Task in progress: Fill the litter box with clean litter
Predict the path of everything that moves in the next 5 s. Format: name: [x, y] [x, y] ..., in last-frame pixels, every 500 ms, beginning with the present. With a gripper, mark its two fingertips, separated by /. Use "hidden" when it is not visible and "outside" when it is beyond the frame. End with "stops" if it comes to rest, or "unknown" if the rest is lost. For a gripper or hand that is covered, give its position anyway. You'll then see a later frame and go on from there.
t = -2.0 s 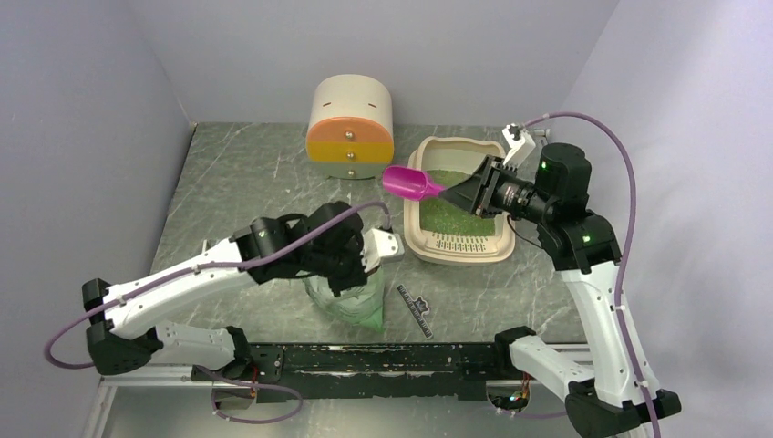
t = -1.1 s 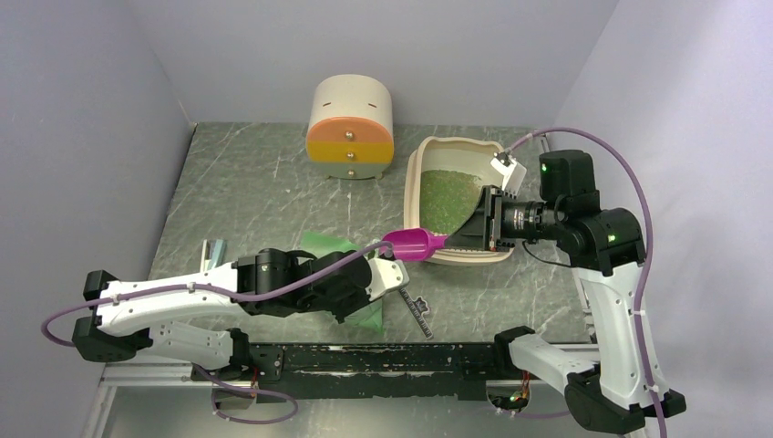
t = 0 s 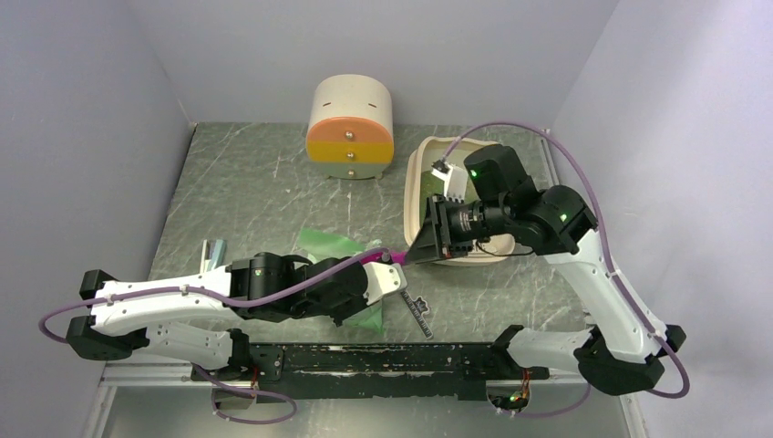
magenta scoop: [391, 256] [393, 254] [395, 252] [392, 253] [396, 255] [395, 250] [396, 248] [399, 247] [400, 259] [400, 275] [398, 269]
green litter bag: [344, 277] [345, 275] [347, 273] [354, 268] [362, 264] [358, 265] [356, 265] [356, 266] [349, 277] [342, 288] [346, 280]
robot's left gripper: [365, 297]/[365, 298] [365, 291]/[366, 292] [368, 292]/[368, 293] [370, 291]/[370, 291] [353, 267]/[364, 285] [337, 194]/[360, 209] [380, 197]/[395, 214] [372, 220]/[372, 221] [342, 246]/[342, 246] [316, 261]/[316, 262] [309, 266]/[310, 267]
robot's right gripper: [408, 258]/[414, 258] [413, 249]/[421, 249] [416, 255]/[423, 255] [404, 259]/[411, 258] [402, 274]/[410, 272] [403, 268]/[410, 266] [404, 265]/[412, 263] [410, 262]/[417, 260] [426, 269]/[433, 268] [419, 290]/[425, 291] [413, 320]/[420, 322]

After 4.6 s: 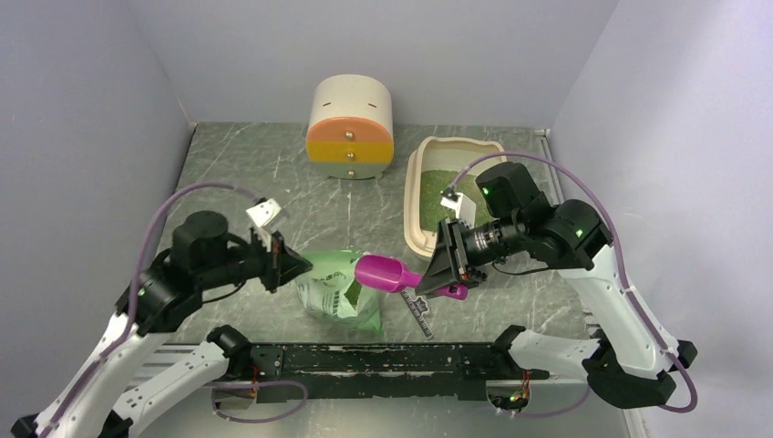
magenta scoop: [400, 277] [398, 268] [396, 259] [409, 247] [420, 238] [424, 237] [425, 239] [435, 224] [448, 200] [445, 203] [442, 205]
green litter bag: [341, 289] [347, 278] [353, 268] [356, 265] [357, 263] [357, 265] [356, 268] [357, 265] stops
robot's left gripper: [312, 263]/[313, 264] [310, 266]/[310, 267] [319, 264]/[320, 265] [340, 217]/[357, 229] [373, 200]/[384, 215] [386, 218]/[386, 219] [377, 220]/[377, 220] [367, 213]/[375, 227] [355, 196]/[379, 213] [360, 212]/[383, 225] [366, 227]/[381, 239]
robot's right gripper: [419, 292]/[425, 293] [411, 320]/[419, 322] [392, 277]/[400, 279] [417, 246]/[423, 250] [428, 235]/[435, 239] [433, 225]/[439, 228] [434, 242]/[441, 245] [438, 237]/[445, 240] [449, 212]/[457, 215] [446, 215]/[453, 218] [444, 216]/[451, 219]

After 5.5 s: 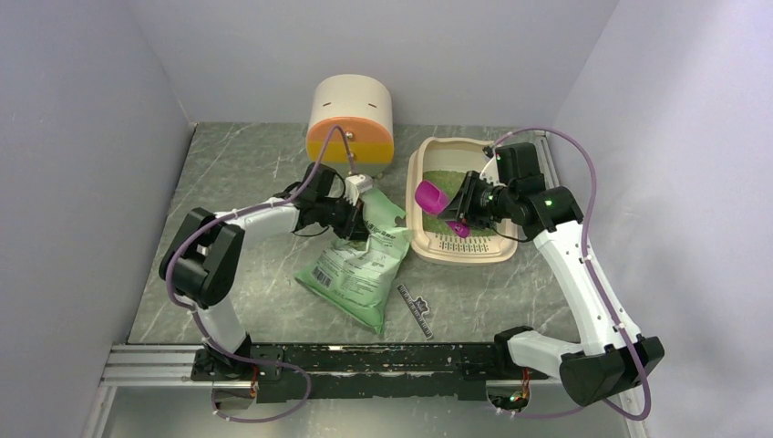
magenta scoop: [438, 206] [426, 208] [421, 224] [412, 259] [402, 272] [398, 277] [393, 282] [393, 286] [394, 291] [386, 289] [379, 282]
green litter bag: [359, 263] [352, 269] [346, 275] [344, 276] [340, 278] [339, 280] [338, 281] [336, 284] [335, 286] [334, 293] [334, 298]
robot's left gripper: [372, 239]/[372, 239] [362, 237]/[362, 238] [342, 253]/[342, 254] [340, 253]/[340, 254] stops
robot's right gripper: [441, 217]/[448, 220] [434, 218]/[440, 221] [436, 243]/[441, 246] [428, 283]/[434, 286] [409, 277]/[416, 280] [402, 300]/[410, 302] [399, 300]/[406, 301] [393, 277]/[400, 279] [402, 313]/[408, 314] [401, 318]/[407, 321] [380, 298]/[388, 301]

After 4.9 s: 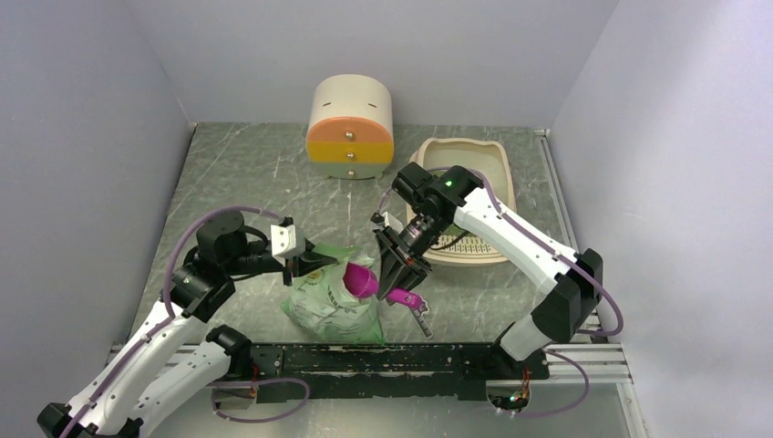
magenta scoop: [376, 286] [401, 258] [416, 230] [410, 203] [379, 190] [370, 199] stops
green litter bag: [333, 299] [338, 293] [343, 281] stops
robot's left gripper: [336, 258]/[336, 259] [336, 255]/[336, 255] [341, 246]/[341, 247] [341, 206]/[353, 221] [341, 165]/[358, 181] [349, 188]/[350, 190] [342, 202]/[342, 203] [341, 198]/[342, 199] [346, 197]/[347, 198] stops
robot's right gripper: [380, 298]/[387, 302] [396, 269]/[407, 275] [410, 258]/[417, 260] [418, 229]/[424, 231] [399, 235]/[402, 235] [401, 241]/[402, 241] [405, 212]/[417, 219] [409, 189]/[409, 192] [401, 190]/[401, 191] [404, 189]/[404, 190] [408, 194]/[409, 195]

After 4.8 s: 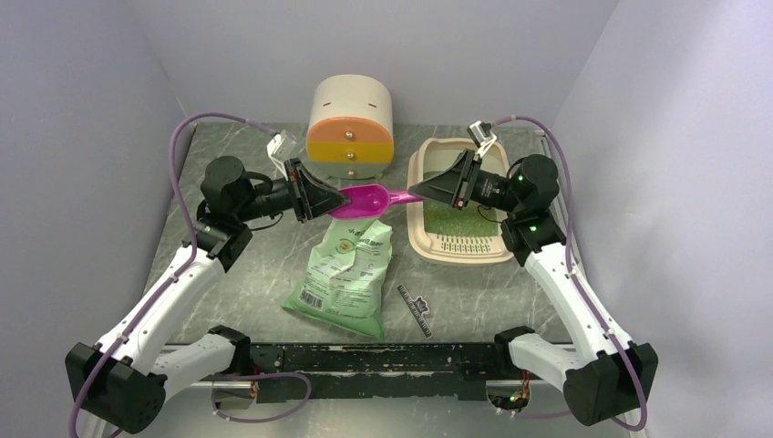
magenta scoop: [370, 201] [371, 201] [408, 169] [421, 202] [411, 211] [409, 216] [405, 226] [402, 214] [399, 219] [397, 223] [394, 227]
robot's left gripper: [349, 197]/[350, 198] [351, 198]/[352, 199] [335, 174]/[352, 191] [343, 207]/[357, 223] [360, 227]/[360, 228] [355, 224]/[355, 224] [351, 220]/[358, 230] [348, 219]/[357, 229] [356, 226]/[358, 229] [349, 245]/[358, 256] [347, 259]/[350, 262]
robot's right gripper: [409, 188]/[410, 189] [408, 195]/[408, 195] [429, 164]/[434, 165] [440, 194]/[447, 196] [424, 199]/[430, 201] [422, 203]/[428, 205] [410, 210]/[416, 212] [402, 208]/[408, 209] [398, 215]/[403, 215] [398, 220]/[404, 220] [398, 221]/[403, 221]

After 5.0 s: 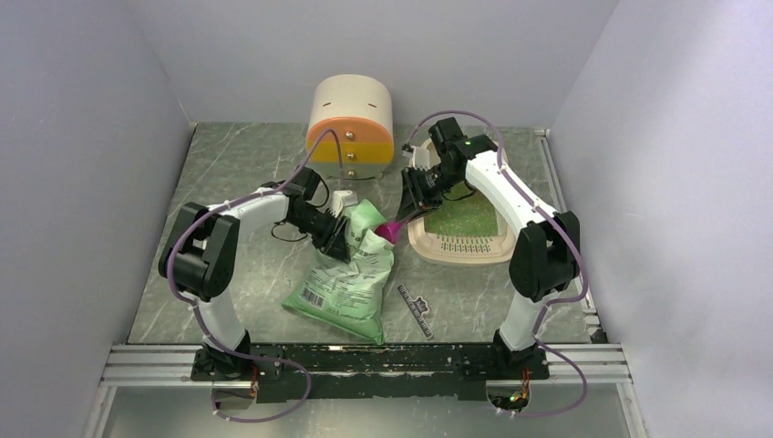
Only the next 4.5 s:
magenta scoop: [394, 227] [403, 226] [413, 224] [420, 223] hidden hidden hidden hidden [419, 238] [428, 238]
green litter bag: [345, 277] [353, 272] [360, 266] [366, 262] [366, 262] [367, 263] [365, 266] stops
robot's left gripper: [347, 259]/[350, 263] [353, 249]/[353, 250] [367, 237]/[368, 238] [369, 180]/[369, 182] [367, 195]/[371, 213] [384, 208]/[385, 216] [386, 221]/[386, 222] [373, 224]/[373, 225] stops
robot's right gripper: [398, 221]/[403, 221] [399, 218]/[405, 219] [416, 204]/[423, 204] [420, 215]/[427, 215] [419, 212]/[426, 212] [406, 223]/[412, 223] [401, 229]/[406, 230] [401, 235]/[404, 239] [430, 228]/[431, 232] [451, 230]/[451, 235]

